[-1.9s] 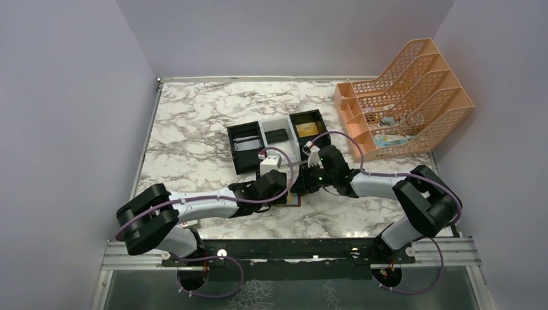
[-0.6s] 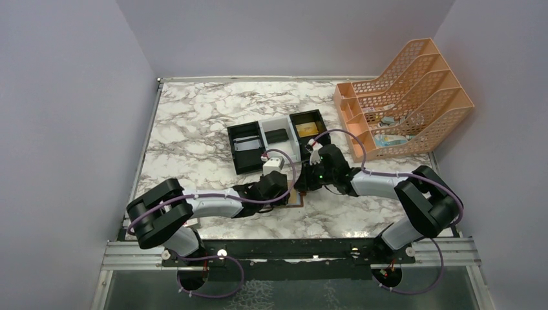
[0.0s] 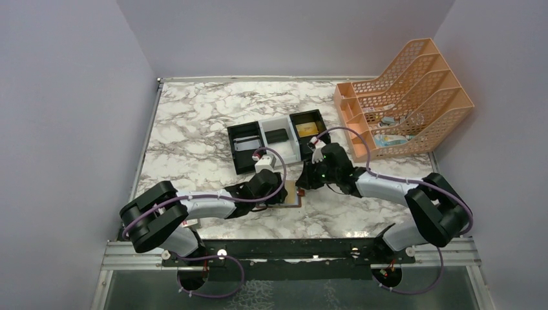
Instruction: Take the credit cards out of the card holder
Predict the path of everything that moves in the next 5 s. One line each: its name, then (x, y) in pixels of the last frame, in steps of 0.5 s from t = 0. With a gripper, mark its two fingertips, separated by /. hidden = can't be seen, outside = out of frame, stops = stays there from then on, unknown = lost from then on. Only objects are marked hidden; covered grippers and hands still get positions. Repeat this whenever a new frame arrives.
robot's left gripper: (279, 192)/(287, 192) (280, 191)/(288, 190) (280, 191)/(285, 190) (280, 192)/(284, 192) (281, 193)/(282, 193) (281, 192)/(281, 192) (281, 192)/(281, 192) (282, 193)/(282, 193) (283, 193)/(284, 193) (281, 191)/(281, 191) (271, 187)/(271, 187)

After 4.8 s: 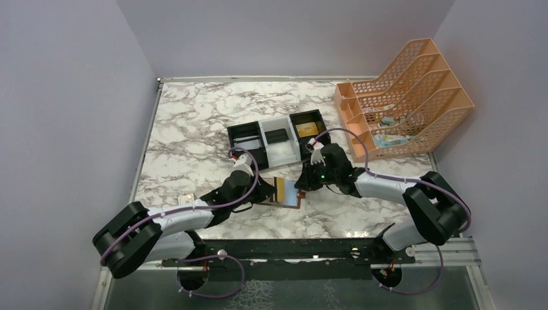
gold credit card: (278, 190) (281, 187) (283, 185) (286, 182) (288, 182) (289, 182) (289, 181) (294, 178) (303, 149) (316, 124) (308, 122)
robot's left gripper: (276, 188)/(276, 188) (268, 184)/(268, 184) (275, 182)/(275, 182) (281, 183)/(281, 183) (282, 181)/(282, 181) (282, 182)/(282, 182) (282, 182)/(282, 182) (280, 183)/(283, 185) (265, 180)/(281, 179) (246, 170)/(268, 169) (238, 163)/(261, 164)
robot's right gripper: (295, 186)/(297, 186) (293, 185)/(303, 181) (290, 184)/(298, 179) (288, 183)/(292, 179) (288, 183)/(288, 182) (290, 187)/(290, 187) (290, 187)/(290, 186) (292, 185)/(292, 185) (304, 154)/(304, 154) (317, 124)/(317, 124) (312, 124)/(312, 124)

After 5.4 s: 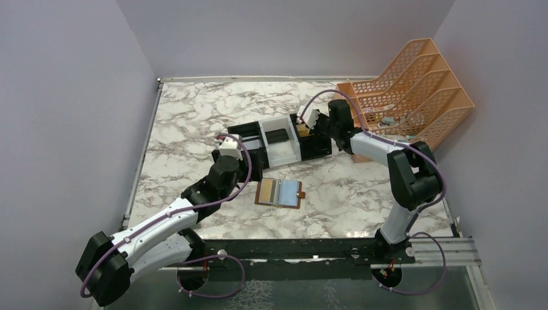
robot's left gripper: (238, 161)/(262, 162) (238, 162)/(262, 162) (241, 165)/(264, 166) (244, 164)/(266, 166) (245, 164)/(267, 166) (247, 168)/(268, 169) (249, 170)/(270, 171) (250, 171)/(271, 173) (252, 172)/(272, 173) (254, 183)/(271, 183) (257, 188)/(270, 188)
robot's right gripper: (313, 124)/(313, 124) (310, 120)/(310, 120) (309, 121)/(309, 121) (310, 128)/(310, 123) (311, 130)/(311, 122) (310, 130)/(311, 122) (309, 130)/(310, 121) (308, 132)/(311, 121) (308, 119)/(325, 103) (305, 152)/(321, 153) (284, 172)/(289, 171)

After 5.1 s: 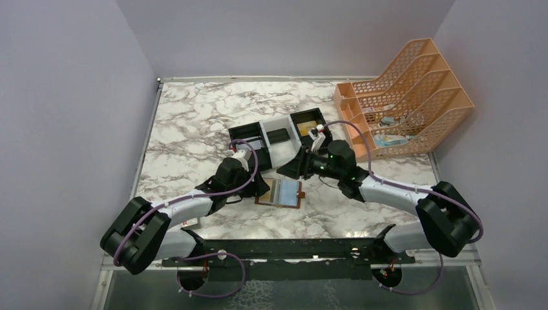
robot's right gripper: (279, 171)/(283, 170) (279, 183)/(282, 183) (279, 188)/(281, 188) stops

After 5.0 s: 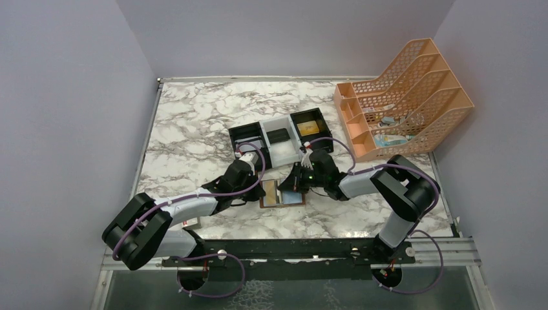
gold credit card: (271, 193) (277, 191) (278, 192) (279, 193) (279, 193) (280, 193) (280, 193) (281, 192) (283, 191) (287, 189) (295, 182)
robot's right gripper: (279, 188)/(279, 188) (284, 186)/(284, 186) (285, 188)/(285, 188) (284, 189)/(284, 189) (284, 188)/(285, 188) (282, 191)/(284, 191) (284, 190)/(284, 190) (284, 190)/(284, 190) (284, 190)/(284, 190) (289, 187)/(289, 187) (297, 179)/(297, 179)

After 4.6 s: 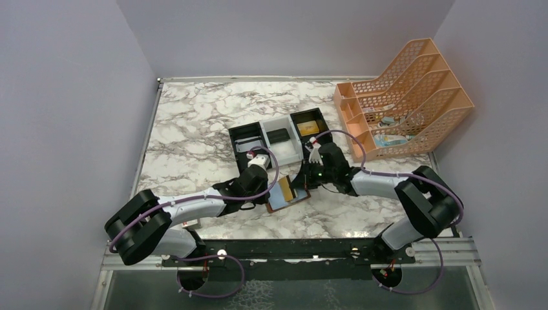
gold credit card: (288, 188) (296, 180) (301, 177) (305, 174) (320, 155) (325, 131) (319, 123) (313, 126) (306, 128) (305, 129) hidden
robot's left gripper: (270, 195)/(270, 195) (271, 197)/(271, 197) (271, 197)/(276, 198) (267, 193)/(278, 195) (253, 181)/(271, 182) (246, 182)/(269, 185) (250, 178)/(271, 178) (251, 171)/(272, 170) stops
robot's right gripper: (291, 186)/(291, 186) (299, 177)/(299, 177) (303, 176)/(303, 176) (307, 176)/(307, 176) (320, 156)/(320, 156) (327, 125)/(327, 125) (323, 122)/(323, 122) (316, 125)/(316, 125) (310, 125)/(310, 125) (310, 123)/(310, 123) (309, 128)/(309, 127)

